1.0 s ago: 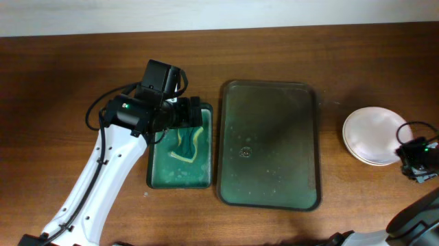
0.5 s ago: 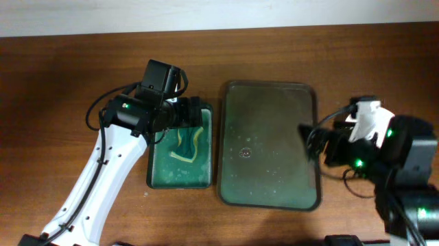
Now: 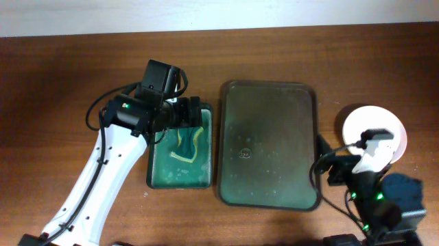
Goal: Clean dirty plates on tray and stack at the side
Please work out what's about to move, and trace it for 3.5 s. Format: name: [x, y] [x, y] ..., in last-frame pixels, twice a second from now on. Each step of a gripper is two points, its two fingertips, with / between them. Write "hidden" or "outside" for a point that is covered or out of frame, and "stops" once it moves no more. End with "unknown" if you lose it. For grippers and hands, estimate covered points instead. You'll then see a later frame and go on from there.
robot's left gripper: [162, 115]/[198, 112] [162, 115]/[198, 111] [161, 115]/[197, 111] [96, 143]/[133, 129] [101, 164]/[132, 151] stops
robot's right gripper: [319, 136]/[359, 134] [303, 148]/[337, 144] stops

